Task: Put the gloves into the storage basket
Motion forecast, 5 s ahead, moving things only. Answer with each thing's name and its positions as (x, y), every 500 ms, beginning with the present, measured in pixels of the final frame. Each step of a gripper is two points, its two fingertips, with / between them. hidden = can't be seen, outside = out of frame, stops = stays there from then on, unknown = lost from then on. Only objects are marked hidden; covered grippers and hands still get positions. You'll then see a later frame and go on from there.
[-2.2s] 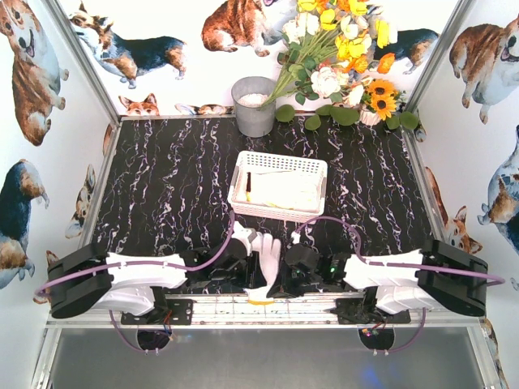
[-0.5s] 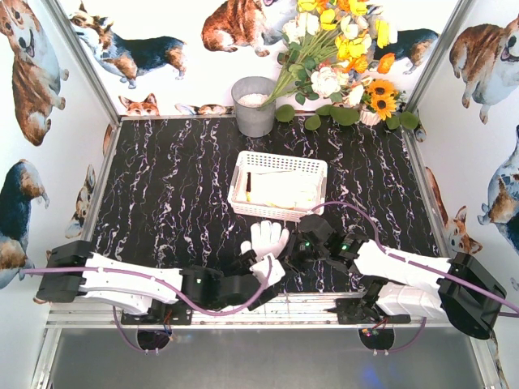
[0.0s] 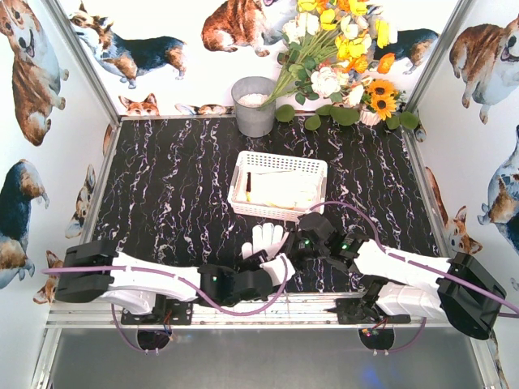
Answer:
white work glove with yellow cuff and blue dots: (263, 255) (263, 256) (263, 256) (264, 256) (266, 256) (270, 246) (278, 190) (280, 179) (280, 184) (281, 192) (282, 202)
left gripper: (264, 253)/(255, 256) (263, 254)/(255, 257) (262, 255)/(255, 257) (263, 256)/(256, 257) (266, 257)/(260, 257) (267, 249)/(261, 248) (268, 200)/(263, 197) (269, 184)/(265, 182) (269, 183)/(264, 183) (272, 191)/(268, 194) (276, 205)/(271, 208)
right gripper: (279, 254)/(292, 270) (274, 249)/(298, 269) (273, 246)/(298, 268) (277, 246)/(290, 264) (278, 246)/(285, 257) (279, 237)/(283, 244) (282, 188)/(286, 195) (286, 176)/(289, 183) (288, 175)/(292, 181) (293, 183)/(297, 187) (299, 195)/(304, 197)

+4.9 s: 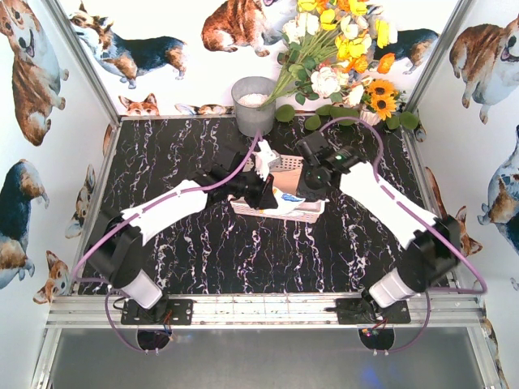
white work glove with yellow cuff and blue dots: (282, 202) (281, 200) (284, 195) (286, 189) (285, 184) (281, 183) (279, 183) stops
left gripper: (277, 206)/(272, 208) (273, 202)/(270, 203) (276, 195)/(273, 197) (282, 189)/(278, 191) (282, 184)/(279, 187) (276, 181)/(273, 184) (270, 181)/(267, 183) (262, 180)/(259, 182) (261, 180)/(258, 182) (262, 179)/(259, 182) (254, 175)/(247, 180)
right gripper: (299, 195)/(304, 198) (297, 192)/(302, 194) (299, 186)/(305, 186) (301, 176)/(307, 176) (299, 174)/(305, 175) (295, 173)/(301, 174) (293, 174)/(299, 175) (292, 176)/(300, 177) (296, 179)/(303, 181) stops

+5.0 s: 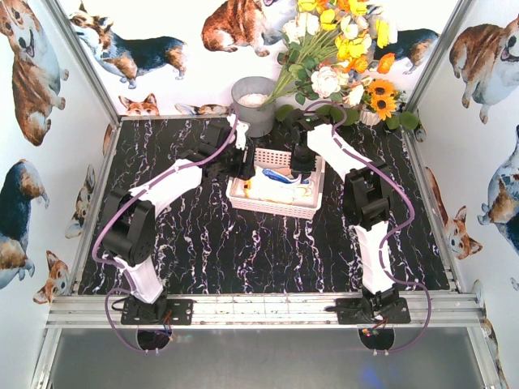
left gripper: (254, 175)/(247, 180) (256, 178)/(242, 189) (266, 184)/(249, 192) (263, 179)/(246, 187) stops
right gripper: (296, 179)/(303, 181) (293, 178)/(303, 181) (293, 175)/(301, 181) (292, 178)/(300, 185) (297, 172)/(305, 178) (306, 168)/(316, 169) (296, 187)/(309, 188) (297, 179)/(310, 180) (297, 177)/(310, 177) (294, 183)/(308, 182) (299, 175)/(311, 175)

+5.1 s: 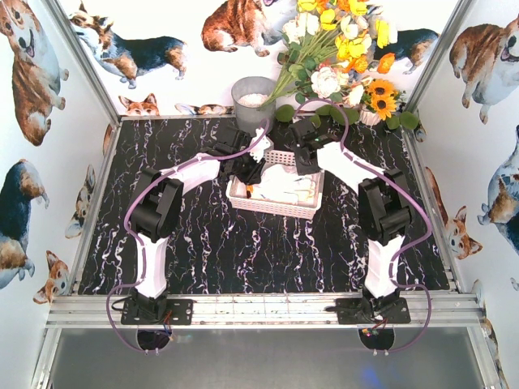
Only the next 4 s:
left gripper: (260, 182)/(249, 186) (260, 182)/(249, 186) (260, 182)/(249, 186) (260, 182)/(249, 186) (260, 182)/(249, 186) (260, 183)/(247, 187) (239, 184)/(225, 189) (185, 194)/(165, 199) (173, 209)/(139, 211)
right gripper: (299, 174)/(311, 174) (296, 181)/(307, 179) (292, 188)/(303, 185) (294, 190)/(305, 186) (295, 189)/(305, 185) (292, 196)/(306, 194) (311, 184)/(332, 189) (342, 193)/(365, 206) (341, 201)/(371, 211)

